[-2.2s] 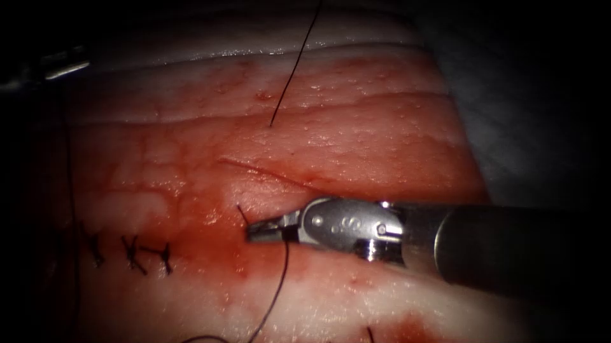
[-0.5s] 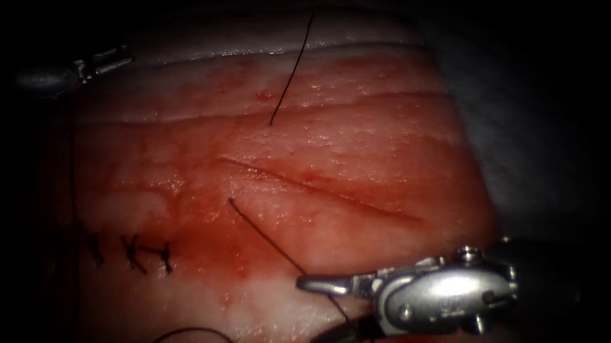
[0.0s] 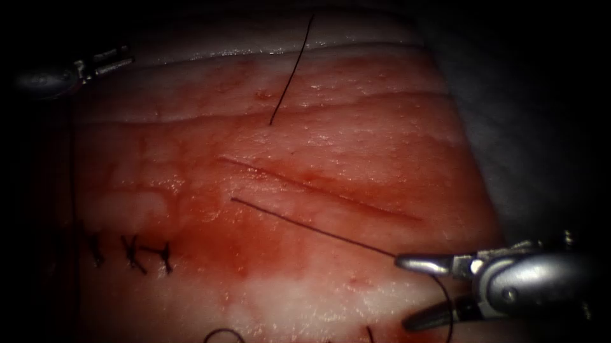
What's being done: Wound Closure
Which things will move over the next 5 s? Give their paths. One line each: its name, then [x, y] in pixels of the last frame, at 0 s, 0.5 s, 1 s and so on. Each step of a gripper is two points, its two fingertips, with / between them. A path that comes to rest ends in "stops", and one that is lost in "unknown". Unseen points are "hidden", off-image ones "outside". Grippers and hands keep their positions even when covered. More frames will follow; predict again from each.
black suture thread: [260, 212] [269, 191] [275, 199] [273, 210] [273, 210] [273, 211] [273, 211] [262, 220] [233, 241] [221, 250] [220, 250]
right gripper: [395, 260]/[403, 325] [414, 167]/[416, 230] [498, 135]/[487, 202] outside [378, 124]/[377, 177] [327, 153]/[327, 189] [276, 182]/[276, 201] [256, 223]/[261, 239] [283, 283]/[296, 313] [317, 219]/[319, 254] [356, 71]/[333, 107]

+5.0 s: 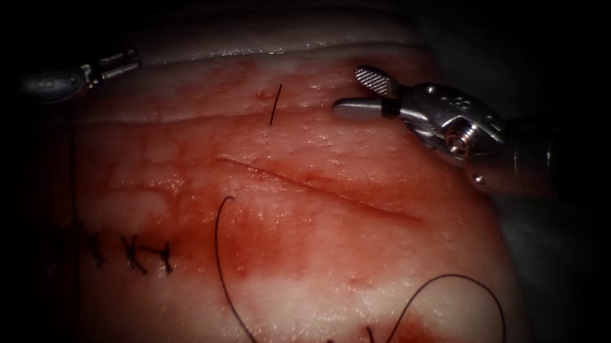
black suture thread: [220, 250] [220, 250] [219, 248] [221, 245] [225, 242] [231, 240] [231, 237] [231, 236] [231, 236] [227, 236] [223, 236]
curved metal needle: hidden hidden hidden hidden [143, 86] [155, 91] [194, 100] [206, 101] stops
left gripper: [135, 51]/[140, 64] [142, 56]/[147, 70] [143, 56]/[147, 69] [149, 60]/[153, 73] [157, 66]/[162, 79] [174, 79]/[178, 91] [201, 92]/[206, 113] [193, 85]/[206, 132] [189, 123]/[200, 190] [220, 178]/[227, 227] [251, 234]/[254, 265]
right gripper: [356, 71]/[333, 107] [291, 77]/[265, 102] [268, 86]/[256, 99] [262, 73]/[259, 79] [267, 57]/[264, 64] [269, 39]/[258, 52] [348, 7]/[328, 25] [377, 0]/[357, 22] [397, 2]/[379, 30] [401, 16]/[385, 46] [405, 31]/[392, 63]

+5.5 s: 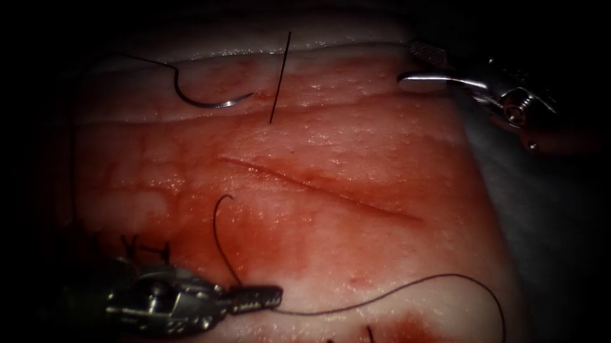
black suture thread: [220, 236] [218, 232] [218, 232] [216, 234] [227, 215] [233, 194] [231, 181] [232, 183] [231, 183] [197, 182] [180, 179]
left gripper: [282, 290]/[281, 302] [238, 229]/[237, 240] [239, 228]/[238, 239] [234, 235]/[233, 248] [243, 203]/[236, 266] [299, 200]/[287, 285] [383, 232]/[369, 297] [432, 250]/[418, 299] [439, 273]/[437, 283] [323, 275]/[324, 287] [213, 247]/[216, 259]
right gripper: [409, 45]/[398, 80] [279, 128]/[280, 184] [210, 174]/[220, 230] [176, 169]/[182, 206] [180, 155]/[180, 171] [194, 124]/[192, 133] [199, 91]/[196, 99] [195, 100]/[192, 108] [195, 100]/[192, 108] [213, 107]/[210, 115] [234, 118]/[230, 142]

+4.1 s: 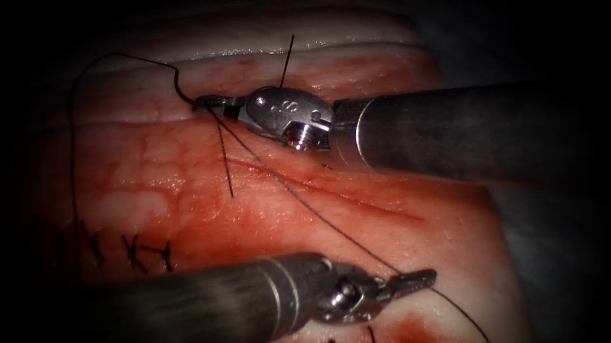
black suture thread: [231, 183] [192, 181] [179, 179] [177, 177] [179, 179] [181, 177] [184, 172] [190, 172] [196, 176] stops
left gripper: [435, 272]/[434, 282] [306, 276]/[307, 287] [201, 240]/[203, 252] [119, 199]/[122, 212] [129, 211]/[131, 224] [135, 204]/[136, 217] [153, 182]/[152, 194] [196, 177]/[194, 189] [236, 191]/[233, 203] [242, 191]/[240, 203] [247, 189]/[244, 201]
right gripper: [196, 100]/[193, 108] [215, 108]/[213, 116] [237, 120]/[233, 147] [256, 124]/[251, 169] [248, 77]/[245, 86] [183, 88]/[182, 97] [150, 104]/[149, 114] [144, 114]/[144, 125] [140, 121]/[140, 133] [126, 98]/[126, 110] [119, 80]/[118, 92]

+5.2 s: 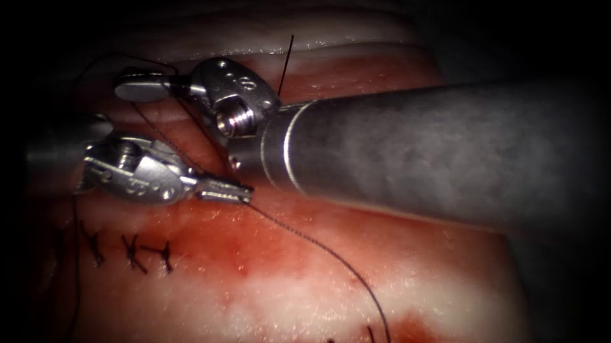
black suture thread: [199, 173] [201, 179] [195, 183] [191, 187] [190, 185] [187, 183] [193, 178] stops
left gripper: [252, 191]/[249, 203] [257, 215]/[255, 225] [240, 237]/[236, 251] [215, 237]/[212, 251] [207, 207]/[204, 222] [214, 219]/[211, 233] [227, 205]/[224, 218] [250, 218]/[247, 231] [253, 250]/[248, 264] [230, 224]/[225, 239] [201, 155]/[197, 170]
right gripper: [116, 79]/[115, 91] [117, 81]/[115, 125] [144, 89]/[142, 135] [175, 116]/[175, 161] [181, 131]/[177, 167] [175, 122]/[172, 165] [163, 103]/[164, 139] [146, 90]/[150, 127] [138, 103]/[146, 147] [147, 134]/[159, 180] [162, 168]/[180, 209]

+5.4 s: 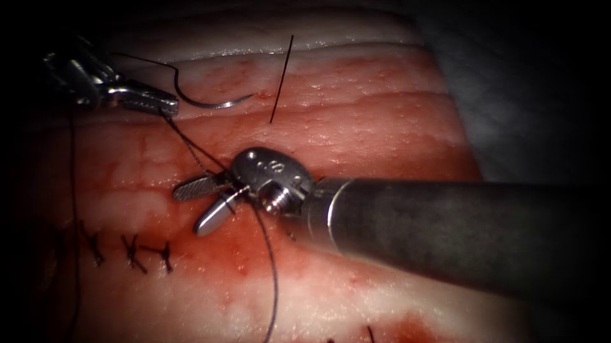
black suture thread: [195, 177] [195, 175] [198, 173] [203, 173] [206, 173] [210, 172] [211, 174] [208, 180] [214, 179] [227, 173] [234, 170]
left gripper: [178, 100]/[175, 114] [167, 120]/[164, 133] [167, 138]/[163, 150] [180, 149]/[176, 160] [192, 145]/[188, 157] [205, 142]/[201, 153] [213, 155]/[209, 166] [216, 193]/[211, 205] [229, 190]/[225, 201] [250, 159]/[247, 170] [263, 141]/[260, 152]
right gripper: [174, 194]/[197, 232] [186, 144]/[200, 175] [195, 109]/[203, 134] [199, 100]/[207, 122] [196, 108]/[206, 131] [194, 117]/[204, 140] [190, 119]/[198, 146] [186, 112]/[184, 148] [206, 101]/[196, 137] [243, 86]/[226, 117] [264, 77]/[243, 105]

